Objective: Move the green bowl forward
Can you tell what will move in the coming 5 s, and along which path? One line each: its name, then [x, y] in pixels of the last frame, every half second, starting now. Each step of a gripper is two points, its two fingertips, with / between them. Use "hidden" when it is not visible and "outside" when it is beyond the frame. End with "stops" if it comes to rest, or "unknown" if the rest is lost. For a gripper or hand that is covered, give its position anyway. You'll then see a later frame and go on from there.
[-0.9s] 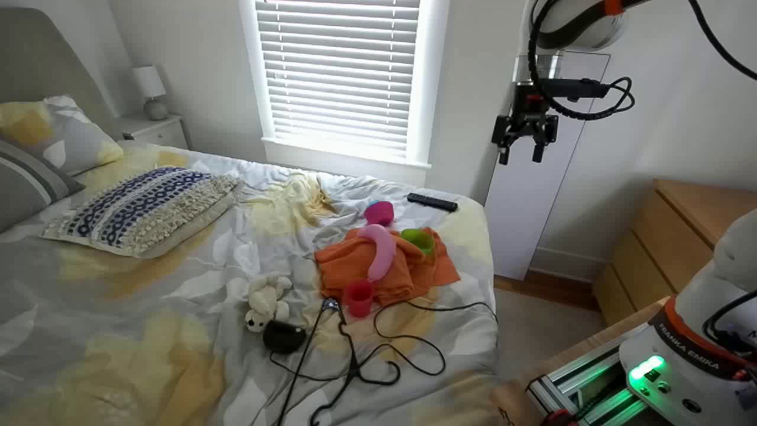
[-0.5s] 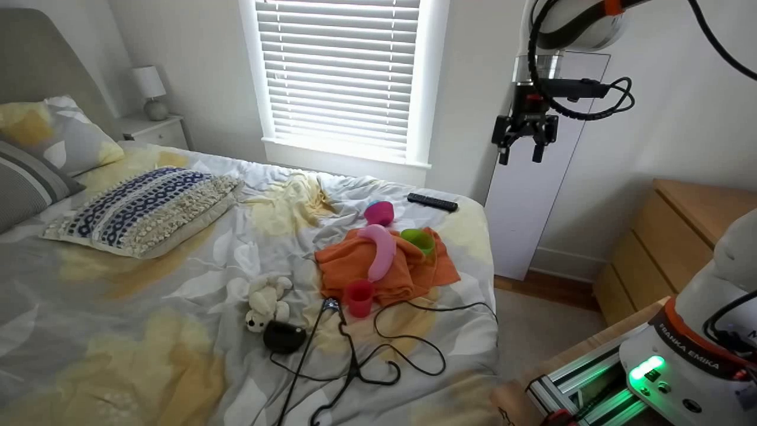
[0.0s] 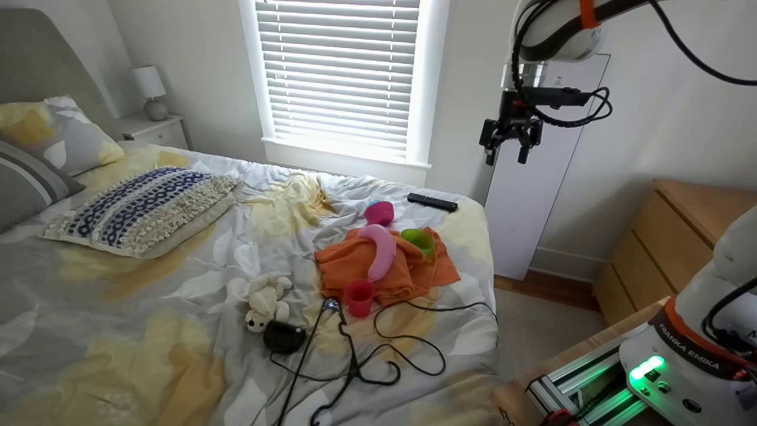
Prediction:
green bowl: [416, 244] [416, 244] [416, 244] [416, 244] [416, 244] [416, 244] [416, 244] [417, 242] [420, 237] [432, 242] [428, 262]
gripper: [521, 163]/[492, 165] [485, 194]/[458, 194] [467, 217]/[443, 220] [467, 215]/[442, 218] [455, 232]/[433, 235] [447, 239]/[425, 241] [439, 243]/[425, 242] [430, 243]/[428, 243] [435, 239]/[435, 239] [451, 238]/[450, 238] [440, 258]/[439, 258]

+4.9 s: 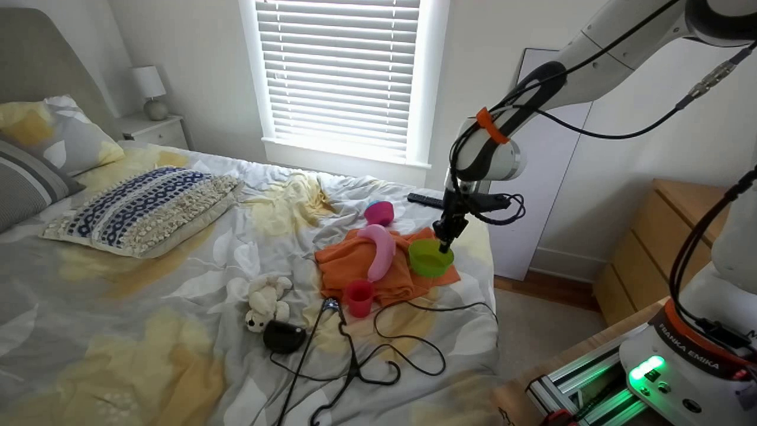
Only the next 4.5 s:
green bowl: [431, 258] [423, 272] [415, 287] [407, 307] [395, 351] [384, 393] [380, 409] stops
gripper: [444, 252]/[443, 252] [431, 271]/[431, 271] [419, 272]/[419, 272] [410, 290]/[410, 291] [390, 331]/[390, 332] [385, 370]/[385, 371] [379, 386]/[379, 389] [385, 365]/[382, 383] [417, 340]/[399, 365] [448, 320]/[421, 342]

